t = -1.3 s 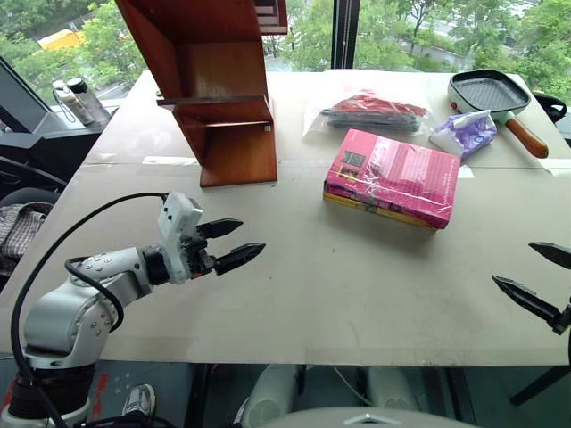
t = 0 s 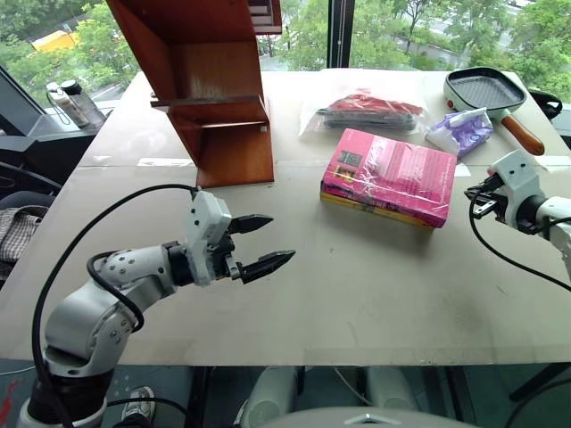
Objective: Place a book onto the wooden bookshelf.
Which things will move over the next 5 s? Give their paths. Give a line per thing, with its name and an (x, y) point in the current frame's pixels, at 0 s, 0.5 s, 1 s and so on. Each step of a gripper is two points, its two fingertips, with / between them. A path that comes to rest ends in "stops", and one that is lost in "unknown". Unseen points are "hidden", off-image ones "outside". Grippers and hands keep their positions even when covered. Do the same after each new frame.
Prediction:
pink book: (393, 175) (382, 176) (374, 177) (374, 177) (376, 178) (377, 179) (379, 129) (385, 56) (332, 54) (266, 69) (213, 81)
left gripper: (274, 218)/(295, 252) (269, 222)/(294, 252) (293, 222)/(310, 236) (340, 216)/(349, 204) (350, 210)/(357, 200) (360, 205)/(364, 197) (335, 173)/(340, 175) (322, 74)/(326, 82) (280, 59)/(284, 77) (232, 67)/(236, 98) (174, 71)/(191, 119)
right gripper: (465, 191)/(466, 196) (424, 204)/(424, 209) (423, 213)/(412, 234) (455, 221)/(426, 266) (482, 234)/(445, 278) (509, 246)/(464, 289) (492, 195)/(447, 244) (488, 134)/(442, 177) (495, 117)/(456, 164) (504, 112)/(475, 164) (515, 105)/(492, 161)

